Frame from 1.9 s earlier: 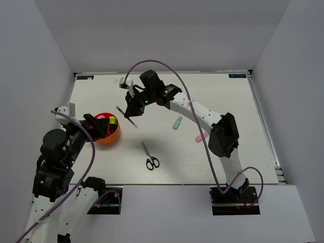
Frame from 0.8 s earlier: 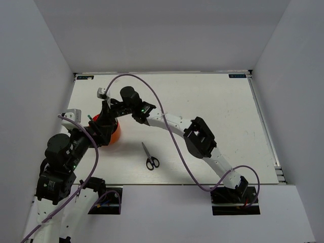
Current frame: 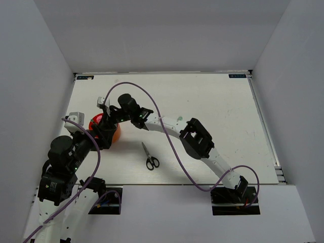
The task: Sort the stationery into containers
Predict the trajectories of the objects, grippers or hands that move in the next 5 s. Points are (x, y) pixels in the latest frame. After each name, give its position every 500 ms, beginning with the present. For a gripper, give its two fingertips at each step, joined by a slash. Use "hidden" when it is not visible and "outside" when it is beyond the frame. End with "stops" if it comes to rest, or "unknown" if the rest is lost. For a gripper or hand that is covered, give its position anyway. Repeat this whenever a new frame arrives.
black-handled scissors: (150, 157) (150, 157) (150, 157) (150, 157) (150, 157) (150, 157) (150, 157) (150, 157) (150, 156) (151, 154) (153, 144)
robot's left gripper: (98, 130)/(113, 129) (99, 130)/(113, 130) (112, 131)/(112, 131) (136, 149)/(140, 150) (156, 156)/(158, 161) (157, 152)/(159, 158) (156, 152)/(158, 158) (155, 155)/(157, 161) (155, 156)/(156, 161) (155, 156)/(155, 156) (157, 139)/(158, 139)
robot's right gripper: (97, 129)/(97, 126) (99, 133)/(99, 129) (117, 122)/(117, 122) (178, 136)/(178, 136) (191, 135)/(195, 131) (195, 131)/(199, 127) stops

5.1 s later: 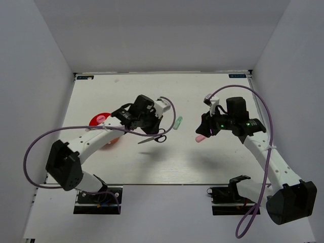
black-handled scissors: (154, 138) (120, 107) (85, 101) (82, 103) (87, 108) (92, 112) (95, 115) stops
robot's left gripper: (158, 131)/(158, 131) (115, 98)/(115, 98) (76, 98)/(77, 98) (74, 100)/(74, 100) (80, 107)/(80, 106) (84, 112)/(85, 111) (83, 115)/(86, 110) (85, 98)/(85, 98) (148, 104)/(155, 105) (168, 120)/(175, 122) (170, 122)/(178, 125)
robot's right gripper: (196, 131)/(200, 127) (195, 131)/(200, 127) (195, 132)/(199, 128) (194, 132)/(199, 128) (194, 132)/(198, 128) (194, 133)/(199, 128) (194, 133)/(199, 128) (196, 131)/(199, 128) (201, 130)/(206, 128) (205, 129)/(210, 127) (205, 128)/(210, 126)

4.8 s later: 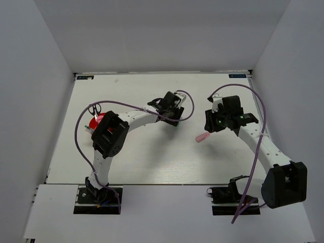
pale green correction tape: (178, 123) hidden hidden hidden hidden hidden hidden (110, 101) (112, 104) stops
robot's left gripper: (170, 120)/(178, 123) (173, 122)/(181, 126) (173, 122)/(180, 126) (173, 122)/(177, 124) (152, 104)/(156, 106) (119, 101)/(124, 103) (111, 103)/(115, 106) (106, 104)/(110, 106) (109, 105)/(112, 108) (111, 107)/(114, 110) (108, 105)/(111, 107)

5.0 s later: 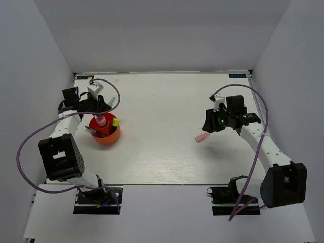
green pen: (95, 132) (95, 132) (95, 132) (95, 132) (95, 132) (95, 132) (95, 132) (95, 132) (96, 133) (98, 133) (103, 134)
black-handled scissors: (96, 115) (96, 115) (96, 115) (96, 115) (96, 115) (96, 115) (96, 115) (96, 115) (96, 115) (95, 117) (92, 125)
pale green correction tape: (111, 103) (135, 113) (159, 122) (169, 123) (169, 121) (170, 120) (171, 120) (166, 119) (141, 117) (122, 114) (114, 110)
robot's left gripper: (108, 105)/(111, 107) (128, 100)/(131, 103) (161, 126)/(163, 130) (164, 124)/(166, 128) (163, 121)/(165, 125) (165, 120)/(167, 124) (165, 120)/(168, 124) (160, 114)/(169, 128) (120, 106)/(137, 118) (84, 125)/(105, 128) (84, 129)/(105, 132)
robot's right gripper: (203, 128)/(208, 126) (190, 118)/(195, 118) (176, 104)/(180, 104) (171, 112)/(175, 112) (170, 114)/(174, 115) (169, 117)/(172, 118) (170, 117)/(171, 117) (170, 117)/(171, 117) (152, 97)/(152, 97) (121, 113)/(121, 112) (116, 106)/(117, 105)

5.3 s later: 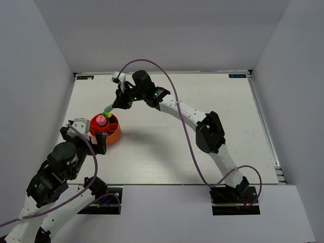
green pen: (105, 135) (105, 135) (104, 135) (104, 135) (103, 135) (103, 135) (103, 136) (103, 136) (99, 134) (96, 133) (96, 132)
black-handled scissors: (90, 130) (90, 129) (89, 128) (89, 128) (89, 128) (89, 127) (89, 127) (89, 127) (92, 121) (95, 116) (95, 115)
pale green correction tape: (109, 108) (111, 112) (115, 116) (116, 118) (117, 119) (117, 118) (117, 116) (117, 119) (116, 124) (115, 128) (113, 122)
robot's right gripper: (112, 106)/(113, 105) (110, 106)/(111, 105) (117, 112)/(117, 111) (121, 119)/(121, 118) (121, 119)/(121, 118) (122, 117)/(123, 116) (122, 116)/(122, 115) (122, 119)/(122, 118) (121, 123)/(122, 122) (120, 129)/(120, 128) (117, 121)/(117, 120)

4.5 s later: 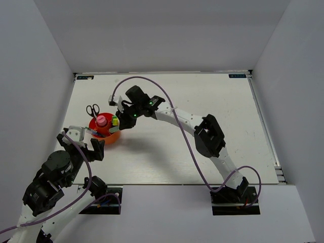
black-handled scissors: (95, 115) (95, 115) (96, 115) (96, 115) (96, 115) (98, 114) (100, 114) stops
pale green correction tape: (115, 129) (113, 122) (112, 116) (111, 111) (110, 113) (111, 116) (114, 120) (114, 121) (113, 123) hidden hidden
robot's left gripper: (83, 136)/(103, 139) (84, 136)/(104, 139) (84, 136)/(104, 139) (86, 137)/(105, 140) (86, 137)/(106, 141) (87, 138)/(107, 141) (87, 138)/(107, 141) (88, 138)/(107, 142) (88, 138)/(107, 142) (98, 136)/(113, 140) (142, 130)/(155, 139)
robot's right gripper: (120, 128)/(120, 127) (117, 123)/(117, 122) (117, 109)/(118, 107) (115, 113)/(115, 112) (113, 113)/(113, 112) (115, 115)/(115, 114) (118, 120)/(118, 119) (118, 121)/(118, 119) (117, 127)/(116, 118) (126, 105)/(126, 105) (186, 121)/(194, 116)

